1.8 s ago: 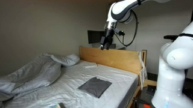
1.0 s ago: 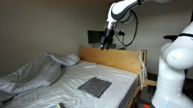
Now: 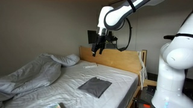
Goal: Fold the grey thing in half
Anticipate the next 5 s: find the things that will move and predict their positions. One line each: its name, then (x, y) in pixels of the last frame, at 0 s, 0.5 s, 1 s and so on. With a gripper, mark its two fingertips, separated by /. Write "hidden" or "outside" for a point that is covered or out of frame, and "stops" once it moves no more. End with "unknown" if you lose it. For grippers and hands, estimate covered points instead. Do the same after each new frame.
gripper: (100, 54)/(94, 56) (96, 63)/(90, 66) (96, 63)/(89, 66) (96, 63)/(90, 68) (93, 64)/(88, 70) (96, 69)/(91, 76) (100, 72)/(95, 79) (96, 74)/(91, 81) (87, 80)/(81, 89) (86, 87)/(80, 95) (87, 87)/(81, 94)

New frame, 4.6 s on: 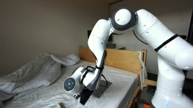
gripper: (86, 87)/(80, 95) (88, 86)/(82, 93) (89, 84)/(85, 92) (89, 84)/(87, 92) (89, 85)/(87, 94) (89, 85)/(87, 94) (89, 84)/(87, 92) (90, 84)/(89, 91) (90, 86)/(90, 90) (90, 88)/(90, 89) (89, 88)/(89, 89)

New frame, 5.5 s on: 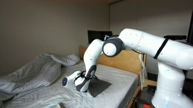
dark grey cloth: (96, 87) (97, 86) (98, 85) (100, 84) (102, 83) (102, 83) (102, 83) (102, 83) (102, 82) stops
gripper: (88, 86)/(88, 87) (91, 82)/(90, 83) (94, 82)/(94, 82) (98, 81)/(99, 82) (101, 80)/(101, 80) (101, 83)/(101, 83) (102, 84)/(102, 84) (102, 85)/(102, 85) (104, 83)/(104, 83) (104, 83)/(104, 83) (105, 81)/(105, 81)

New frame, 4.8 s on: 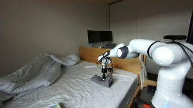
gripper: (104, 82)/(104, 82) (105, 81)/(105, 81) (105, 82)/(104, 81) (105, 78)/(104, 78) (102, 74)/(101, 74) (99, 75)/(98, 75) (94, 77)/(93, 77) (93, 77)/(92, 77) (90, 70)/(88, 71) (85, 67)/(84, 68) (83, 67)/(82, 67)

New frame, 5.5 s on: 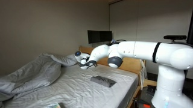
gripper: (84, 64)/(84, 64) (88, 64)/(88, 65) (92, 67)/(92, 67) (92, 67)/(92, 67) (94, 70)/(94, 70) (97, 72)/(97, 73) (98, 75)/(98, 76) (96, 78)/(96, 79) (94, 80)/(94, 81) (96, 81)/(95, 81) (99, 79)/(99, 80)

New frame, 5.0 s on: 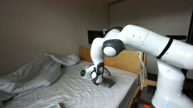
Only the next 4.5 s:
gripper: (99, 79)/(99, 80) (100, 76)/(99, 77) (103, 78)/(103, 79) (106, 80)/(106, 81) (108, 85)/(108, 86) (108, 86)/(108, 86) (114, 80)/(114, 80) (113, 80)/(113, 80) (105, 79)/(105, 80) (101, 80)/(101, 80)

